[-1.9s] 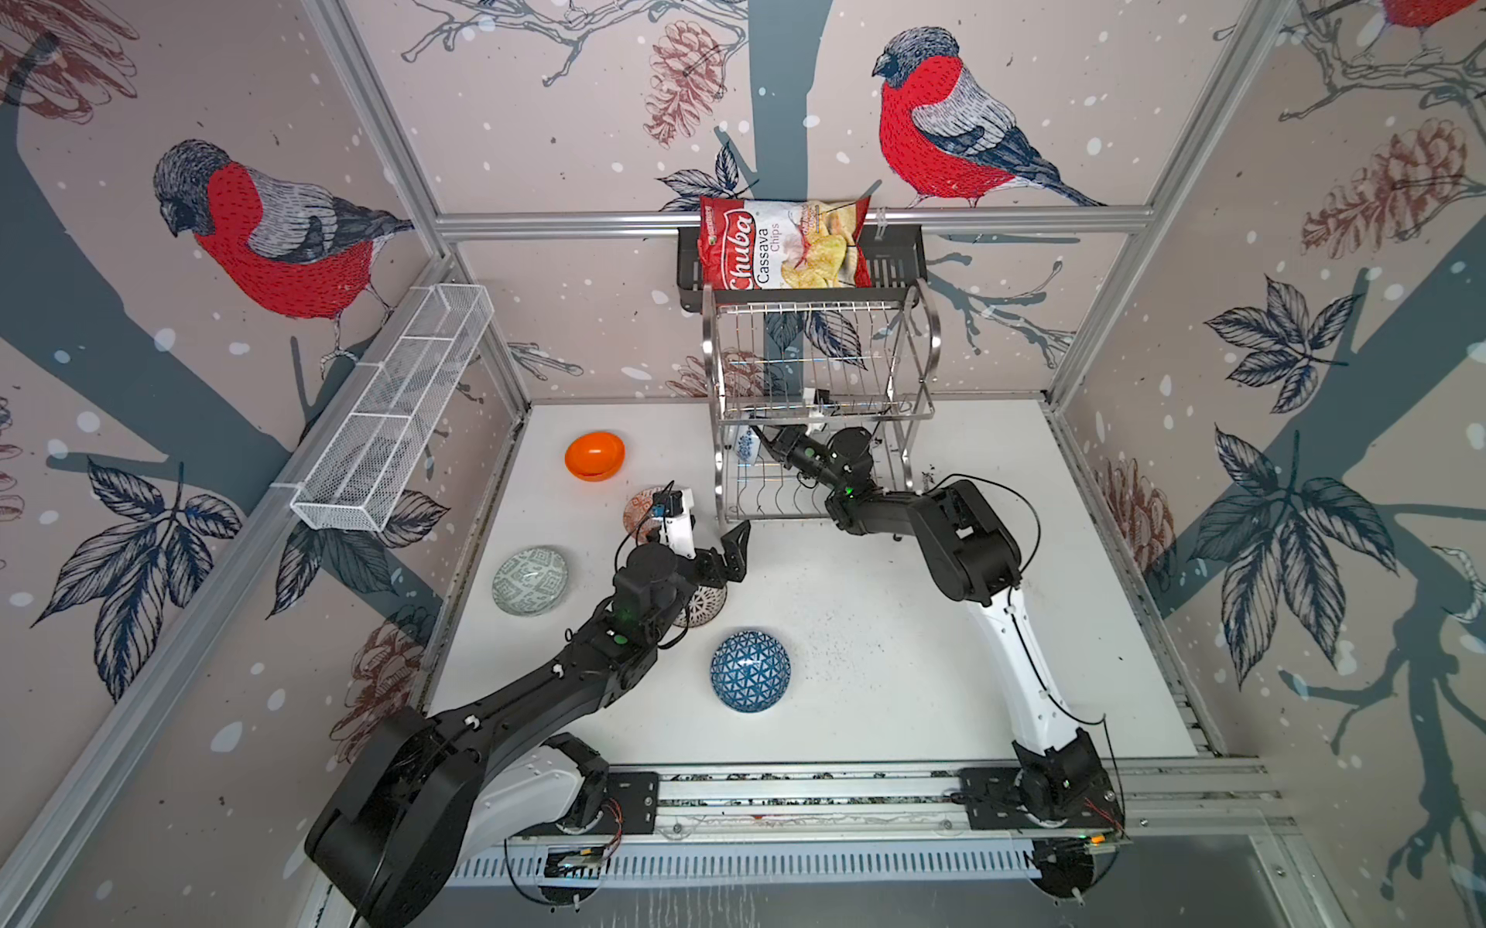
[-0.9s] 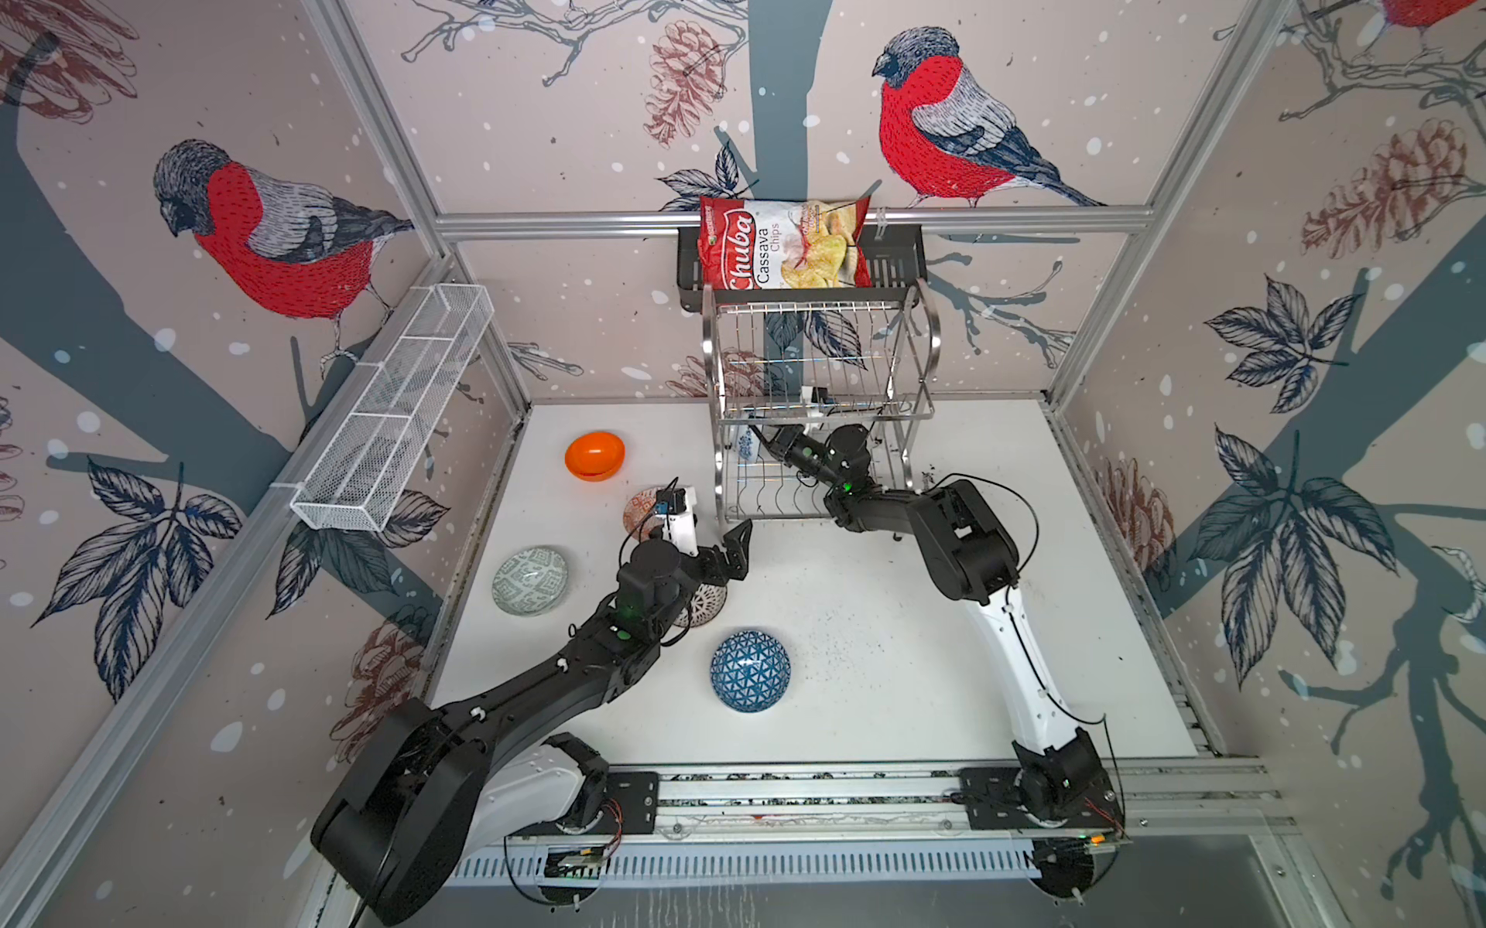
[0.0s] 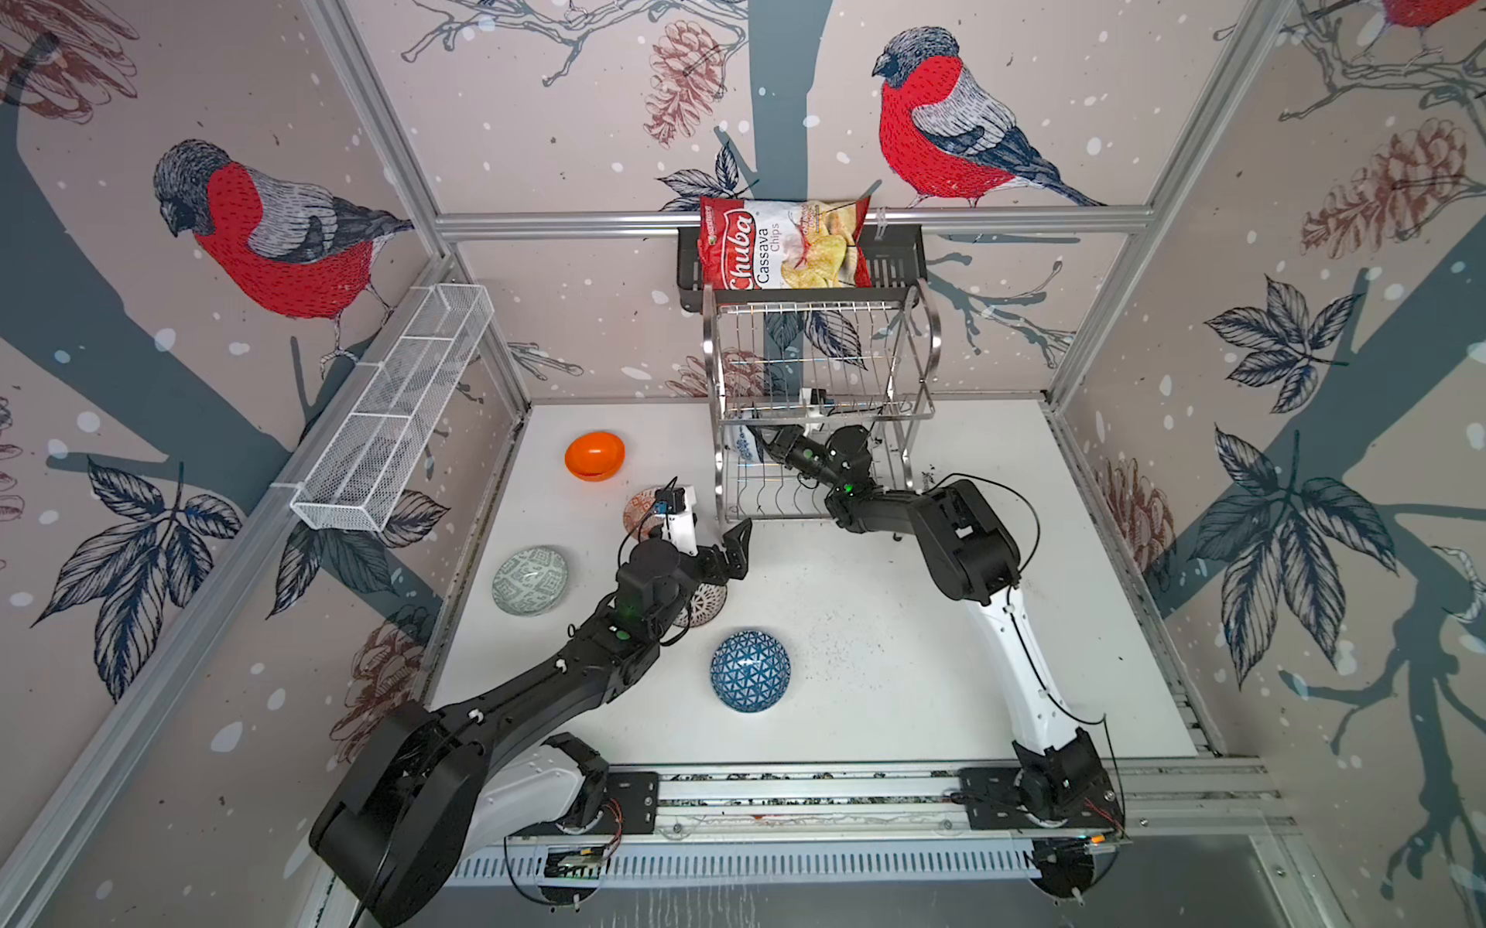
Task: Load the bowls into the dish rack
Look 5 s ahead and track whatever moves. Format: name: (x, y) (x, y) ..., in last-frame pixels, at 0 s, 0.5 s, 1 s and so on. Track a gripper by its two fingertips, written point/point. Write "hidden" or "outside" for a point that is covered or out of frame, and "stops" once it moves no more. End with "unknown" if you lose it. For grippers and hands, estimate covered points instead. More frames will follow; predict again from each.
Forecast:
robot's left gripper: (696, 516)/(748, 521) (695, 516)/(748, 521) (695, 515)/(748, 520) (694, 514)/(747, 519) (694, 514)/(746, 519) (689, 513)/(743, 518) (686, 526)/(739, 526) (700, 547)/(748, 542) stops
robot's right gripper: (747, 424)/(749, 426) (751, 429)/(753, 432) (755, 439)/(757, 443) (760, 445)/(764, 450) (770, 449)/(780, 459) (788, 456)/(810, 468) (800, 467)/(838, 476) (782, 550)/(823, 542) (771, 607)/(807, 589) (759, 642)/(784, 626) (769, 642)/(779, 635)

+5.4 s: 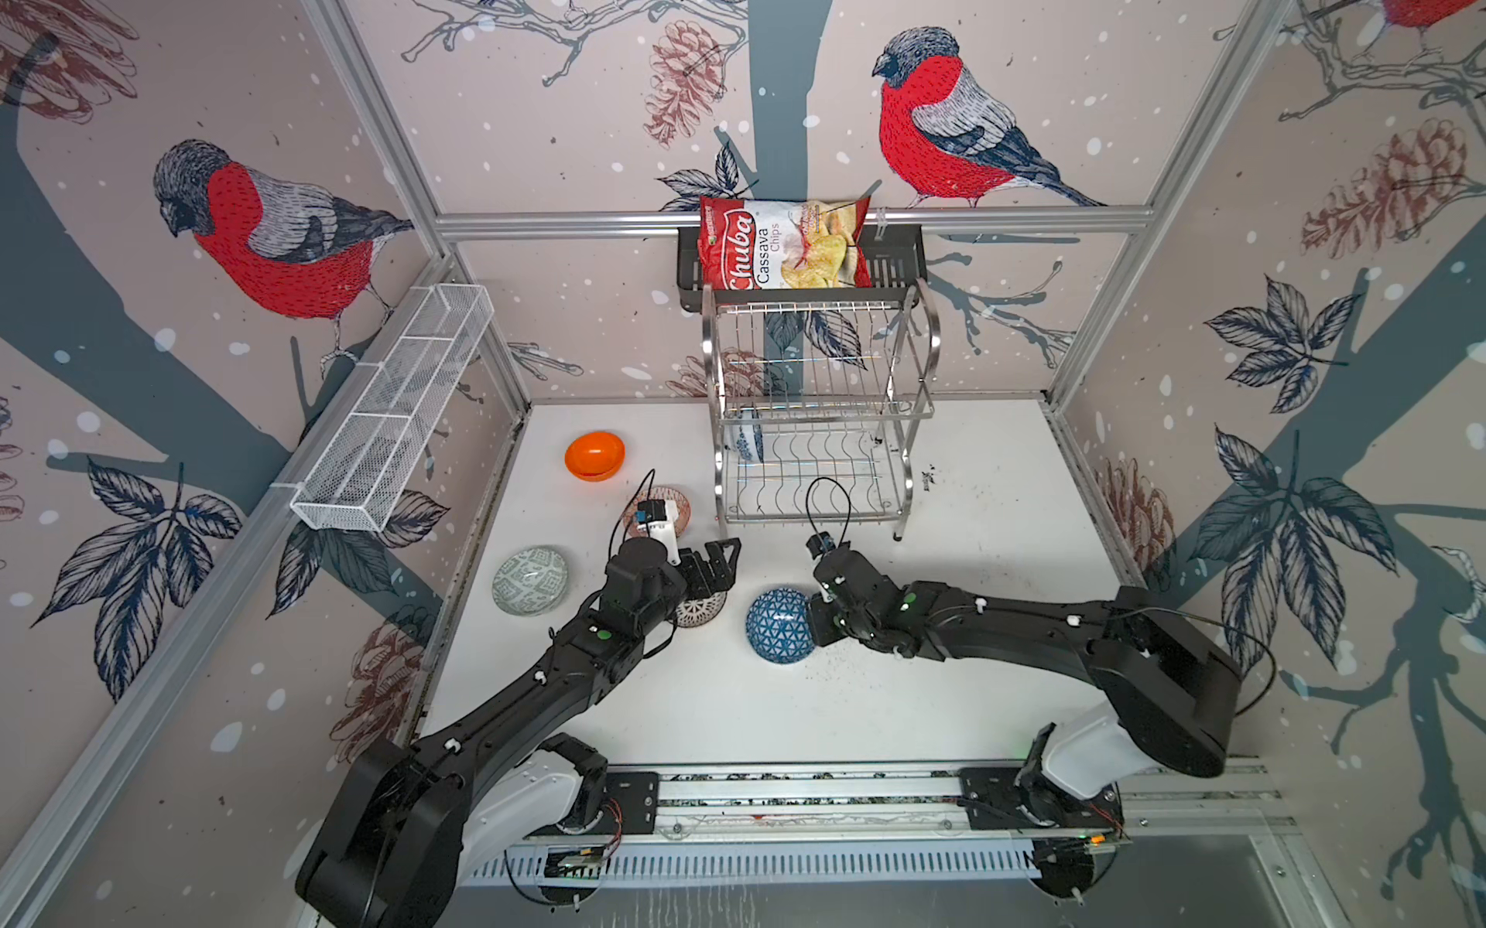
dark blue patterned bowl: (783, 624) (811, 597) (833, 575) (833, 575) hidden hidden hidden hidden hidden (875, 501) (847, 489)
robot's left gripper: (692, 551)/(738, 542) (702, 551)/(747, 544) (715, 532)/(760, 528) (719, 537)/(763, 541) (702, 536)/(749, 537) (701, 538)/(748, 538) (701, 538)/(748, 538) (701, 537)/(748, 538) (703, 537)/(750, 538) (714, 517)/(760, 523) (730, 519)/(775, 532)
robot's right gripper: (808, 609)/(811, 608) (849, 577)/(853, 577) (852, 565)/(874, 564) (807, 564)/(841, 558) (778, 585)/(806, 577) (796, 587)/(809, 583) (804, 581)/(811, 578) (804, 581)/(809, 580) (813, 540)/(818, 539) (861, 492)/(864, 492) (841, 477)/(843, 477)

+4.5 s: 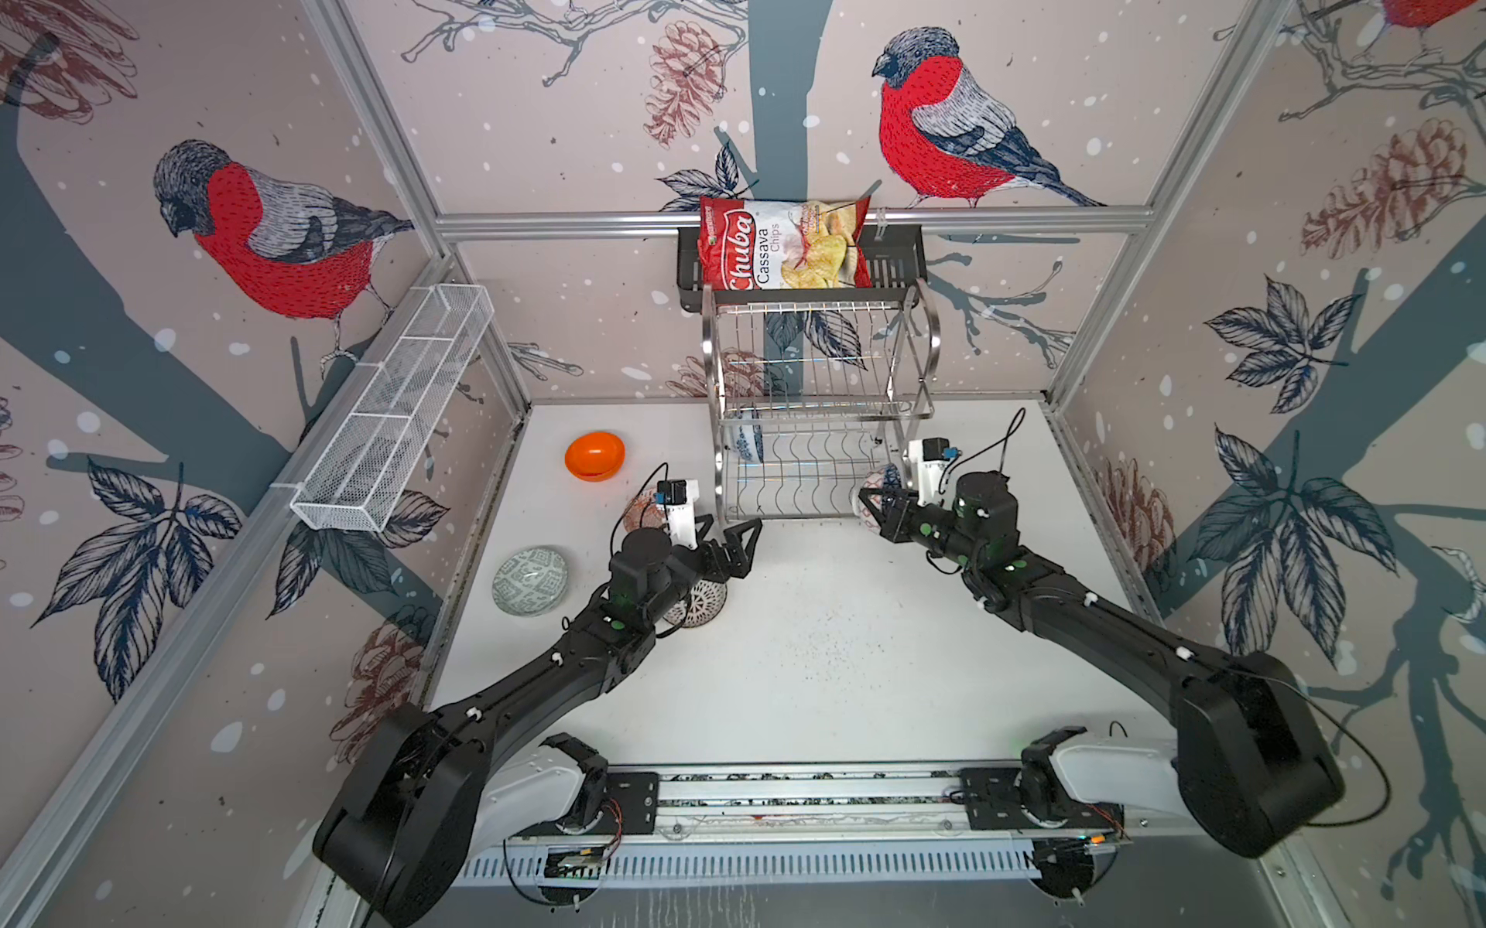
dark blue patterned bowl: (875, 501) (847, 489) (820, 478) (802, 469) (790, 463) (783, 459) (781, 456) (777, 449) stops
robot's right gripper: (861, 492)/(864, 492) (841, 477)/(843, 477) (817, 467)/(818, 468) (796, 451)/(797, 452) (785, 444)/(786, 446) (780, 440)/(781, 441) (781, 436)/(782, 437) (777, 430)/(778, 432) (775, 423)/(776, 424) stops

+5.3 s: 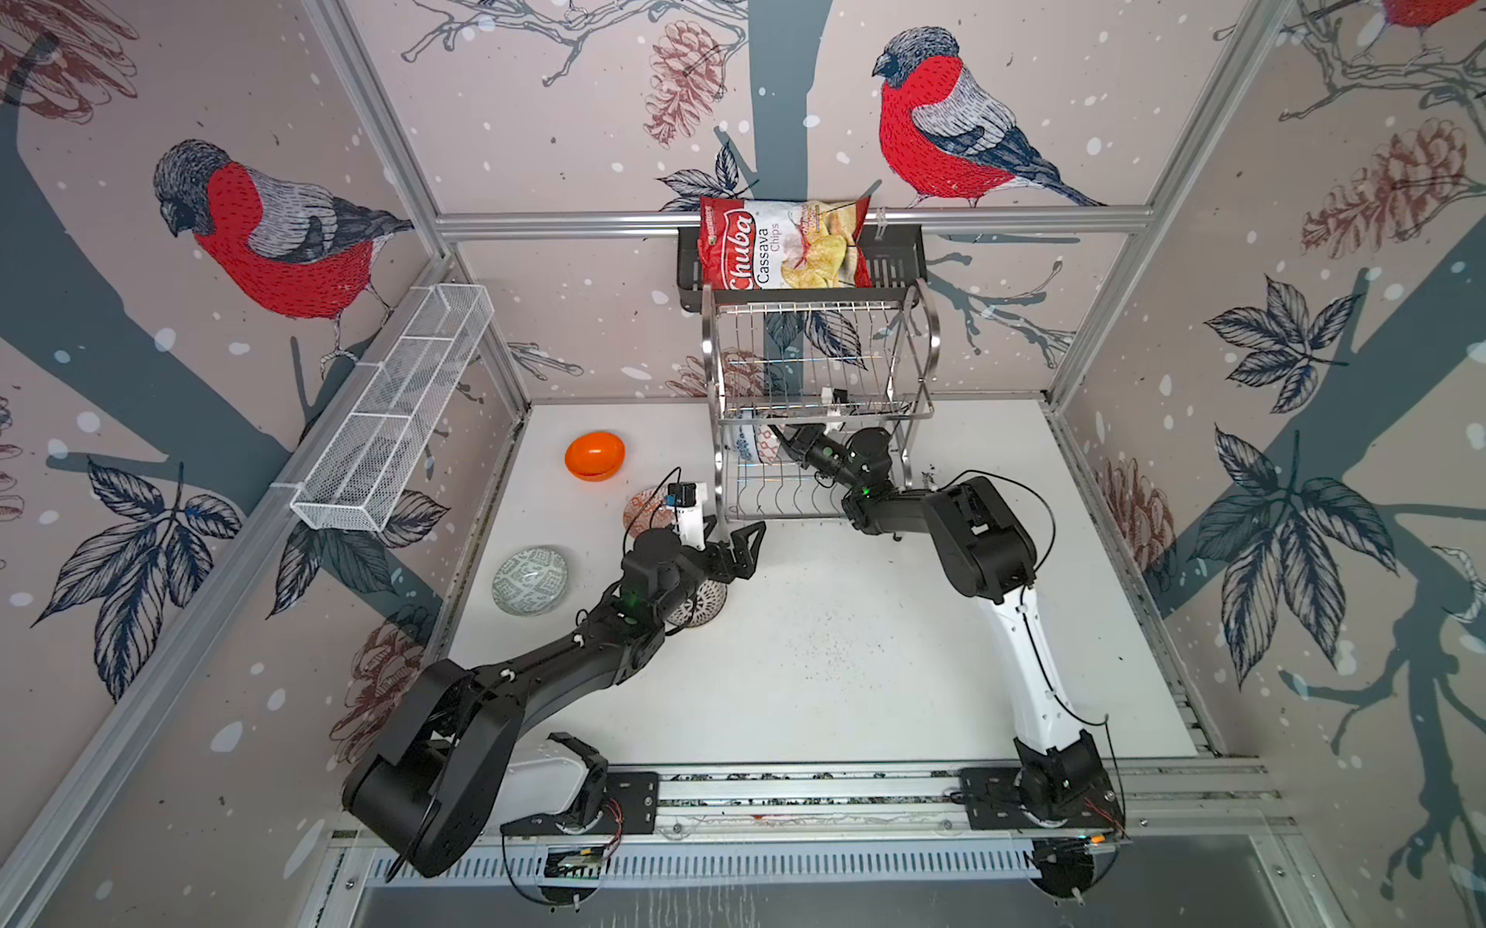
robot's right gripper: (767, 417)/(768, 419) (770, 415)/(770, 417) (769, 417)/(770, 419) (762, 416)/(763, 418) (762, 417)/(764, 420) (761, 418)/(763, 422) (763, 421)/(765, 426) (768, 428)/(771, 434) (774, 440)/(778, 448) (783, 444)/(789, 456) (787, 454)/(801, 465)

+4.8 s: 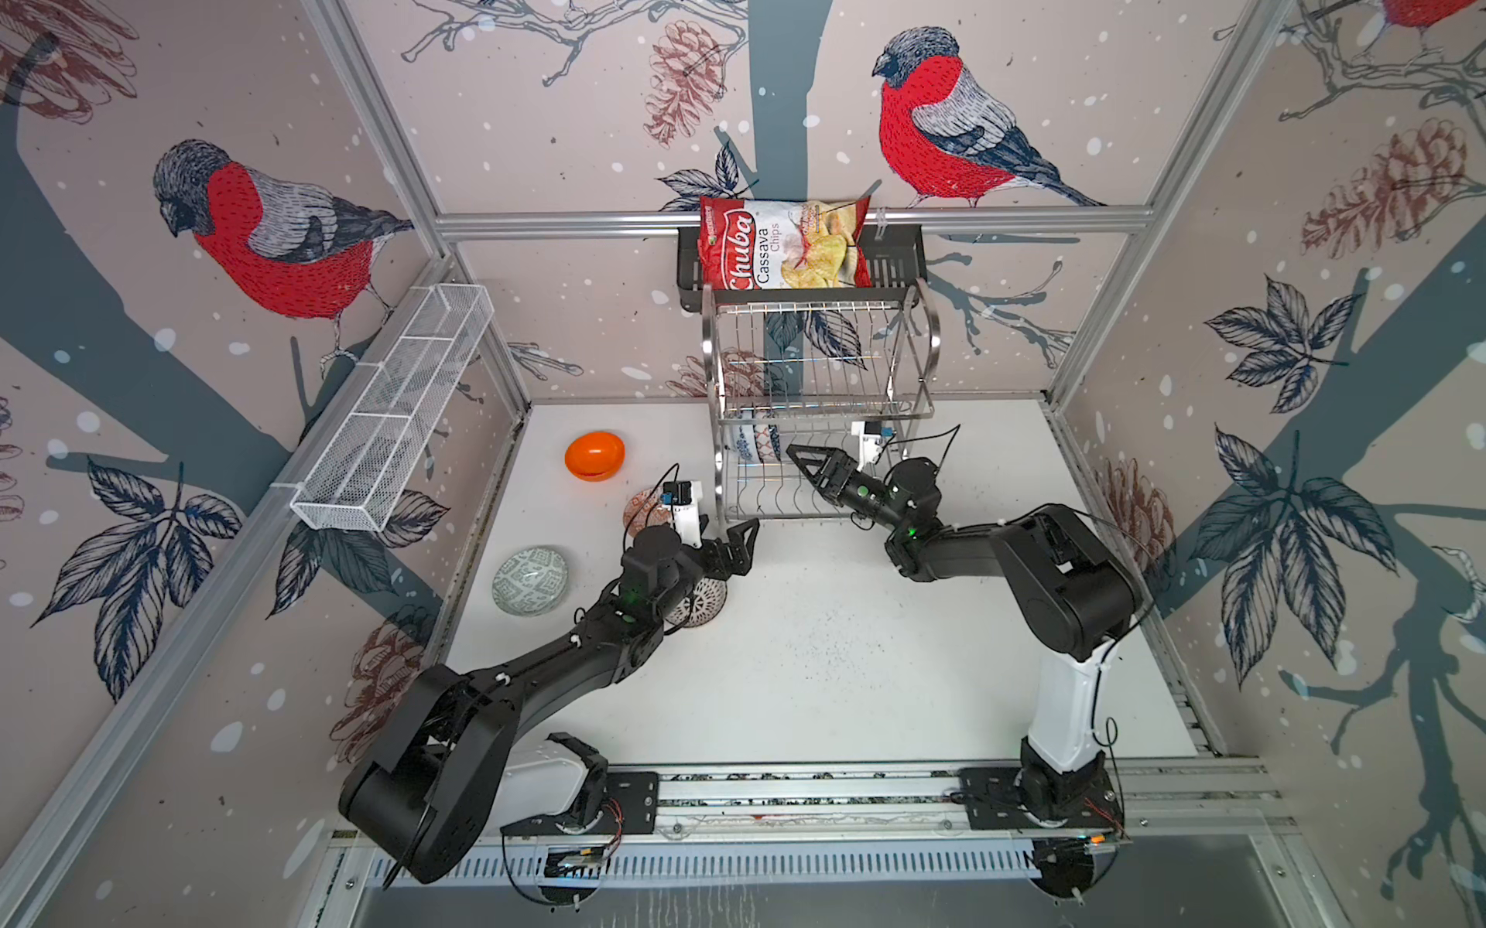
white and brown patterned bowl: (692, 594) (692, 594) (692, 594) (692, 594) (697, 591) (727, 582) (793, 576) (830, 571) stops
robot's left gripper: (708, 517)/(756, 522) (666, 523)/(716, 512) (645, 565)/(691, 544) (650, 583)/(696, 563) (659, 593)/(679, 586) (692, 583)/(696, 582) (774, 573)/(778, 573) (794, 565)/(808, 565) (769, 559)/(816, 558) (732, 550)/(786, 546) (715, 550)/(766, 543)
robot's right gripper: (788, 450)/(798, 462) (782, 462)/(812, 467) (816, 483)/(857, 482) (839, 493)/(881, 496) (845, 489)/(887, 496) (855, 488)/(896, 498) (870, 485)/(910, 499) (881, 484)/(920, 500) (888, 483)/(925, 501) (884, 487)/(922, 506) (848, 507)/(895, 521)

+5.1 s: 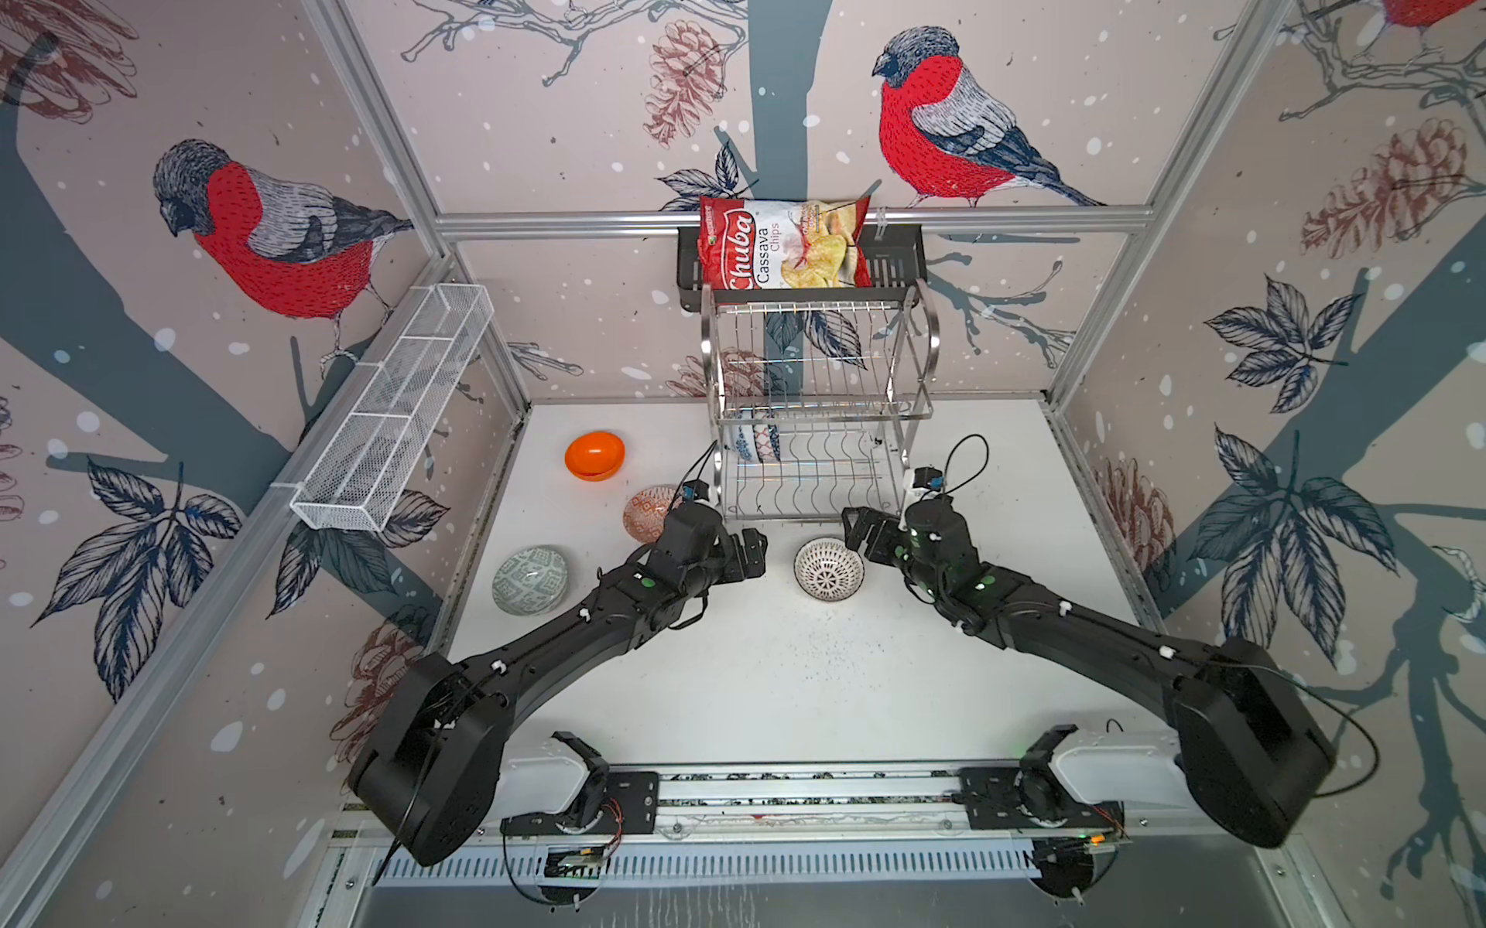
white and brown patterned bowl: (829, 568) (829, 568) hidden hidden hidden (838, 545) (853, 516) (838, 491) (811, 472) (793, 456) (783, 445)
robot's right gripper: (843, 513)/(890, 525) (801, 552)/(845, 551) (776, 575)/(812, 569) (788, 574)/(804, 572) (801, 564)/(805, 564) (811, 554)/(814, 554) (847, 507)/(850, 507) (835, 483)/(836, 483) (816, 463)/(817, 463) (799, 442)/(800, 443) (794, 427)/(794, 428)

